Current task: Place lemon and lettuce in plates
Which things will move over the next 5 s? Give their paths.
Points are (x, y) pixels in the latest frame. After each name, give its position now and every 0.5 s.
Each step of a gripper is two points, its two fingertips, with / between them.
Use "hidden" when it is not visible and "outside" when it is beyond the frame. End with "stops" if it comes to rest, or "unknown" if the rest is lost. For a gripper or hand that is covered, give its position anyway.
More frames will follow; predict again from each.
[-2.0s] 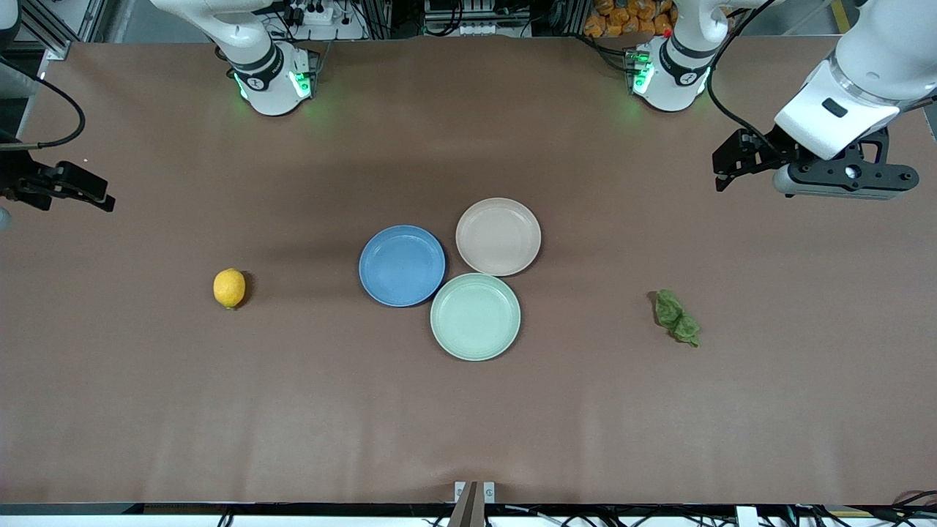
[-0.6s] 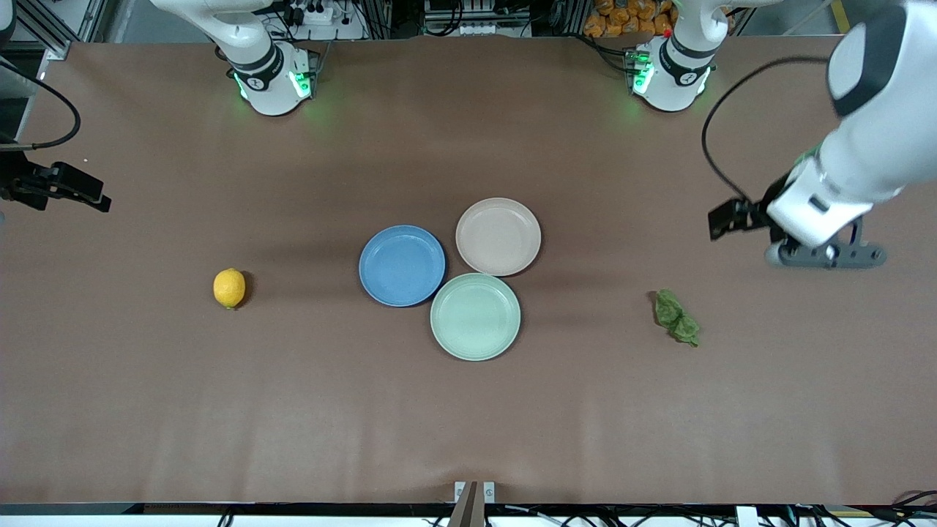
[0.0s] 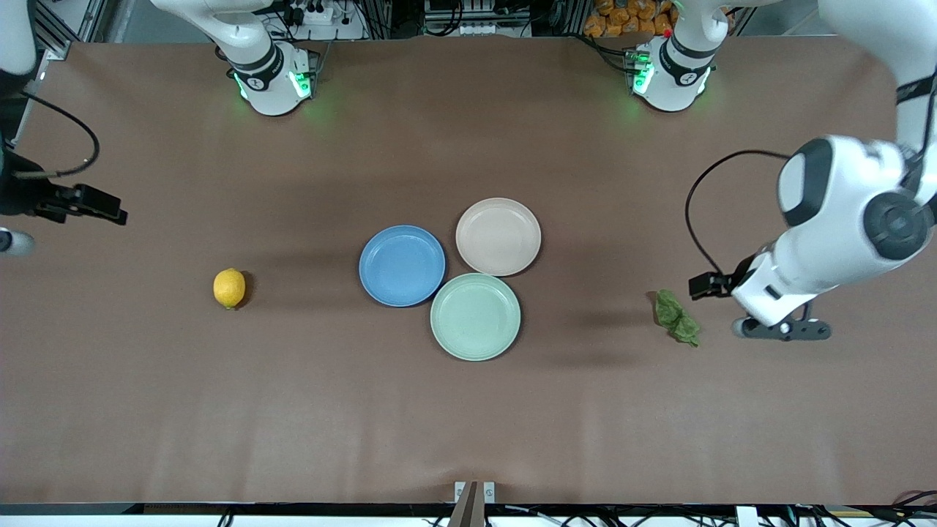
green lettuce leaf: (676, 318) (676, 318) (676, 318) (676, 318) (676, 318) (679, 318) (686, 318) (666, 296) (622, 283) hidden hidden
robot's left gripper: (695, 297)/(743, 299) (680, 314)/(723, 315) (671, 323)/(712, 324) (663, 322)/(702, 323) (660, 319)/(697, 320) (670, 321)/(685, 322) (680, 320)/(681, 320) (657, 299)/(658, 299) (608, 282)/(610, 282) (555, 252)/(556, 252) (520, 226)/(521, 226)
robot's right gripper: (70, 218)/(125, 220) (99, 240)/(150, 242) (128, 257)/(175, 258) (153, 269)/(197, 270) (173, 274)/(214, 275) (190, 277)/(229, 278) (202, 283)/(240, 284) (207, 288)/(245, 289) (212, 291)/(249, 292) (215, 292)/(251, 292) (223, 293)/(249, 294)

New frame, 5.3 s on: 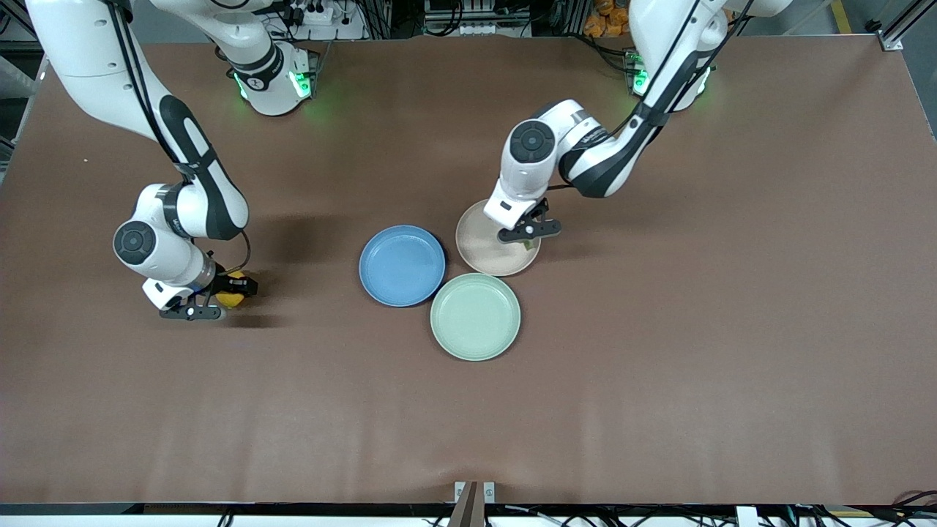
yellow lemon: (230, 290) (240, 293) (251, 296) (296, 291) (334, 282) (365, 273) (388, 269) (401, 267) stops
green lettuce leaf: (512, 233) (505, 235) (496, 237) (482, 236) stops
robot's left gripper: (513, 223)/(515, 222) (500, 227)/(519, 223) (504, 250)/(542, 241) (551, 273)/(590, 264) (588, 286)/(628, 275) (612, 283)/(652, 273) (664, 287)/(707, 281) (699, 261)/(745, 257) (726, 251)/(777, 247) (748, 221)/(804, 220) (767, 205)/(827, 206)
robot's right gripper: (225, 293)/(248, 294) (226, 292)/(249, 292) (245, 300)/(269, 298) (291, 298)/(314, 292) (327, 287)/(350, 281) (357, 275)/(380, 272) (380, 273)/(403, 270) (391, 271)/(413, 267) (396, 270)/(419, 266) (388, 272)/(424, 265) (382, 279)/(418, 274)

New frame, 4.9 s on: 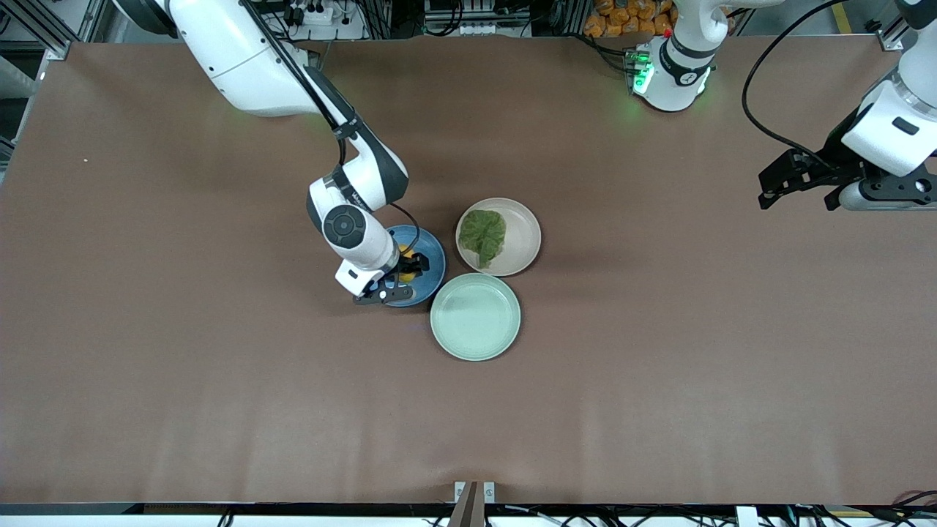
robot's left gripper: (763, 205)/(824, 206) (773, 204)/(835, 205) (765, 202)/(827, 204) (763, 202)/(825, 205) (765, 195)/(828, 198) (764, 185)/(826, 188) (765, 179)/(828, 182) stops
robot's right gripper: (384, 276)/(420, 271) (383, 278)/(421, 275) (356, 285)/(396, 285) (298, 304)/(340, 304) (234, 320)/(280, 317) (175, 314)/(225, 310) (122, 302)/(175, 298) (83, 266)/(141, 264) (66, 239)/(127, 238) (45, 229)/(105, 229) (50, 216)/(108, 216)

